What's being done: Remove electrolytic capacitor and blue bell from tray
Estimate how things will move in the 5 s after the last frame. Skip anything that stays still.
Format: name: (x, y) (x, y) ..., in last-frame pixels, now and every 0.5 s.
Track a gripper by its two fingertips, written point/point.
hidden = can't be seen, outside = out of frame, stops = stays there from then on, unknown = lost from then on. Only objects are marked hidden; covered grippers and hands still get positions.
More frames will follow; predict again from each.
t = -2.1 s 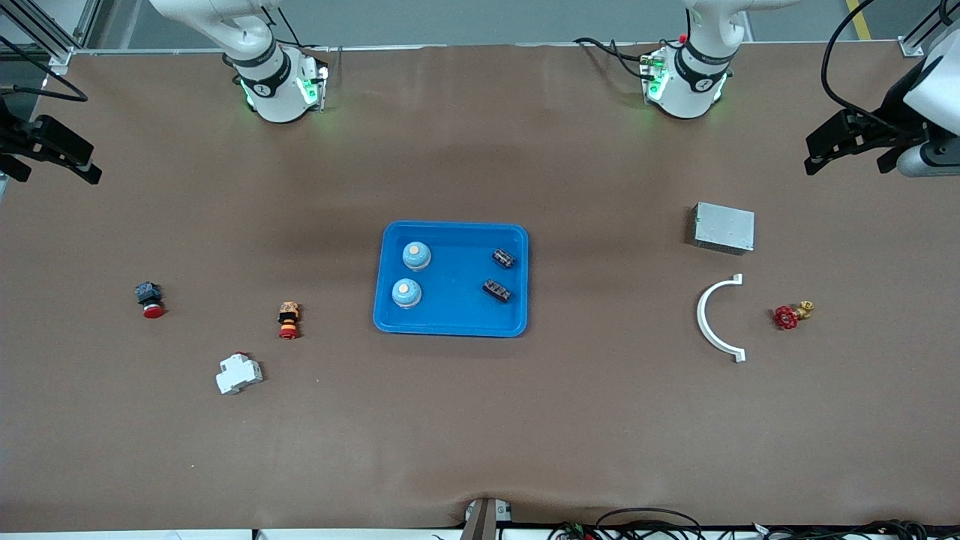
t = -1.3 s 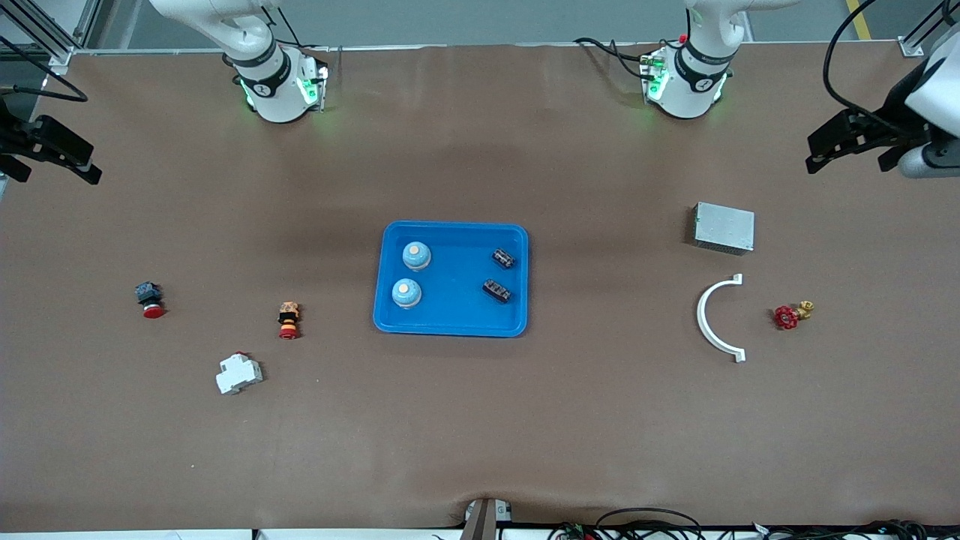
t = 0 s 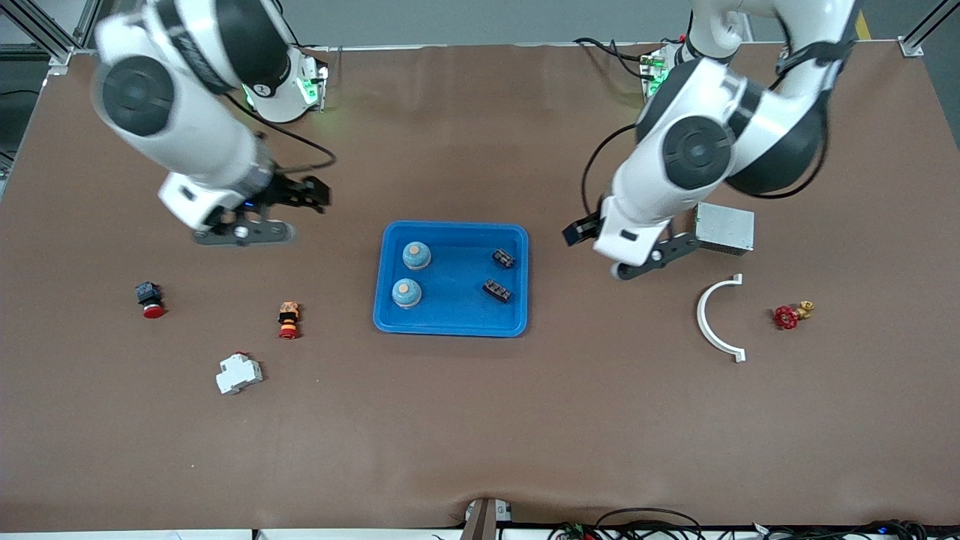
robot's left gripper: (578, 237)/(624, 218) (524, 261)/(557, 237) (490, 276)/(512, 250) (491, 271)/(509, 249) (496, 269)/(505, 259) (533, 279)/(542, 267) (602, 280)/(612, 268) (649, 290)/(659, 278) (660, 300)/(670, 290) (668, 310)/(678, 300) (659, 323)/(679, 301)
robot's right gripper: (263, 209)/(316, 206) (338, 248)/(386, 248) (360, 267)/(402, 268) (385, 261)/(425, 262) (387, 259)/(426, 259) (390, 255)/(429, 255) (396, 251)/(434, 252) (396, 253)/(434, 253) (404, 252)/(431, 252) (407, 252)/(432, 252) (401, 239)/(428, 239)

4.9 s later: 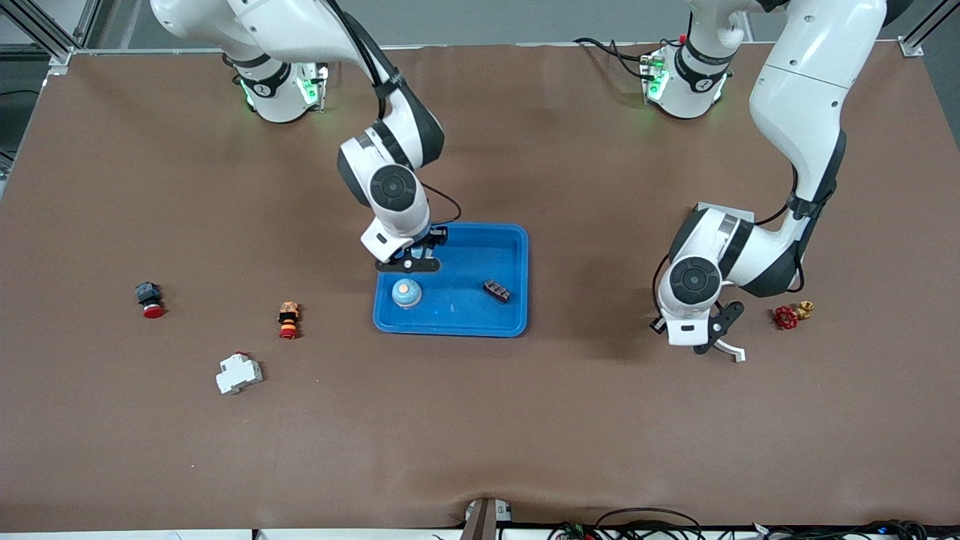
blue bell: (417, 252) (383, 240) (293, 239) (214, 241) (205, 244) (196, 248) (203, 253) (216, 261) stops
robot's left gripper: (667, 319)/(682, 302) (619, 328)/(646, 296) (566, 324)/(589, 290) (518, 324)/(539, 290) (485, 324)/(503, 290) (484, 316)/(500, 284) (491, 308)/(498, 294) (511, 304)/(517, 291) (558, 302)/(565, 288) (624, 312)/(633, 298) (706, 317)/(718, 306)
robot's right gripper: (405, 245)/(431, 245) (368, 230)/(397, 228) (273, 234)/(303, 227) (192, 238)/(220, 228) (166, 245)/(193, 233) (173, 249)/(200, 237) (187, 255)/(212, 242) (201, 264)/(225, 252) (208, 269)/(232, 257) (202, 270)/(235, 253) (193, 233)/(233, 219)

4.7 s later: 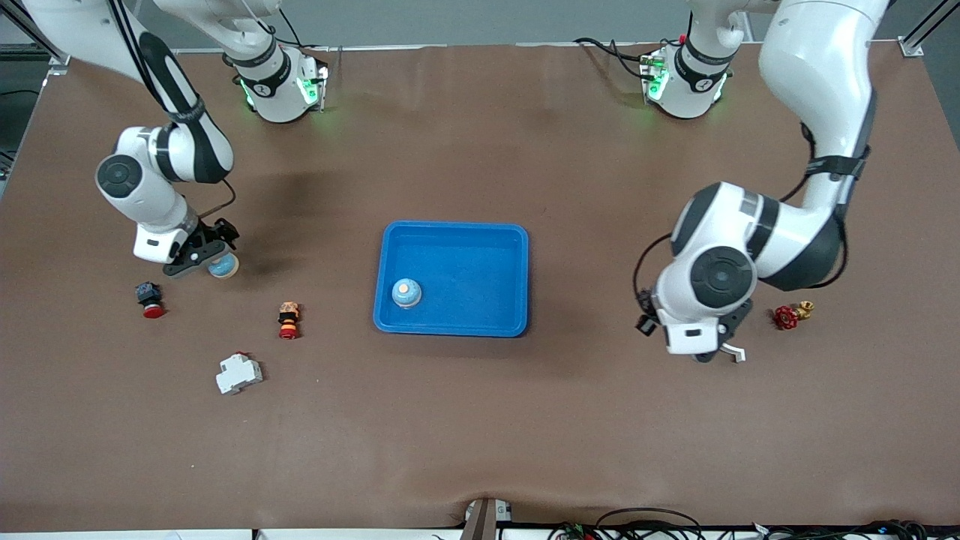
blue bell: (406, 293) (406, 293) (406, 293) (406, 293) (406, 293) hidden hidden hidden hidden hidden (307, 305)
robot's left gripper: (652, 314)/(662, 300) (722, 321)/(735, 311) (748, 325)/(762, 317) (743, 326)/(757, 320) (744, 326)/(759, 320) (745, 324)/(760, 319) (747, 324)/(762, 320) (744, 325)/(759, 321) (735, 327)/(749, 322) (739, 335)/(766, 325) (770, 328)/(817, 315)
robot's right gripper: (194, 265)/(230, 247) (203, 225)/(245, 214) (310, 208)/(354, 212) (364, 257)/(408, 263) (379, 291)/(419, 298) (389, 295)/(428, 297) (391, 290)/(430, 292) (390, 289)/(428, 289) (397, 292)/(424, 290) (389, 288)/(417, 287) (294, 304)/(325, 294)

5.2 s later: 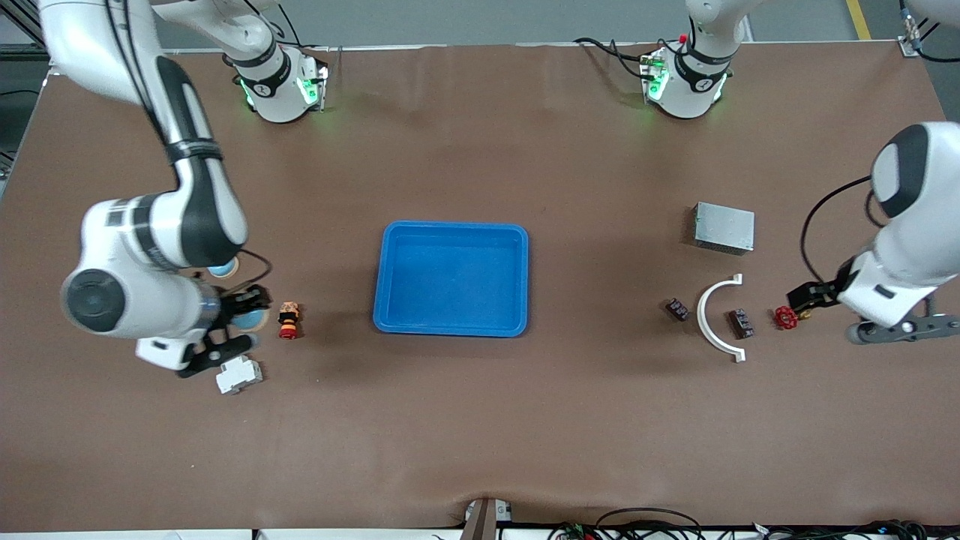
blue bell: (252, 316) (150, 347) (164, 363) (177, 363) (183, 357) stops
robot's left gripper: (800, 310)/(855, 304) (861, 275)/(926, 269) (864, 221)/(938, 219) (854, 178)/(925, 179) (854, 144)/(923, 145) (836, 149)/(904, 149) (834, 170)/(902, 170) (835, 174)/(904, 174) (837, 173)/(906, 174) (831, 172)/(900, 173) (829, 171)/(899, 173)
robot's right gripper: (233, 318)/(263, 304) (130, 353)/(161, 333) (145, 372)/(172, 352) (160, 371)/(184, 351) (168, 368)/(191, 348) (162, 372)/(194, 345) (162, 345)/(194, 318) (170, 290)/(213, 273) (144, 247)/(193, 236) (137, 214)/(185, 212) (92, 229)/(147, 229)

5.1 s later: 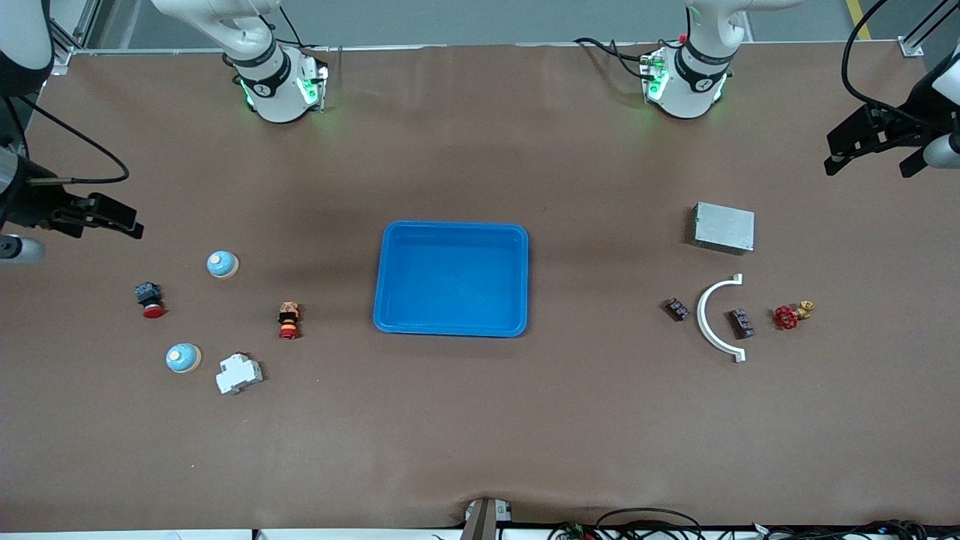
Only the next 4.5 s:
robot's right gripper: (85, 232)/(140, 233) (83, 238)/(141, 238) (81, 225)/(138, 225) (67, 218)/(124, 219) (73, 219)/(130, 219) (72, 219)/(129, 220) (75, 219)/(132, 219) (76, 219)/(134, 219) (74, 217)/(132, 218) (66, 218)/(125, 218)

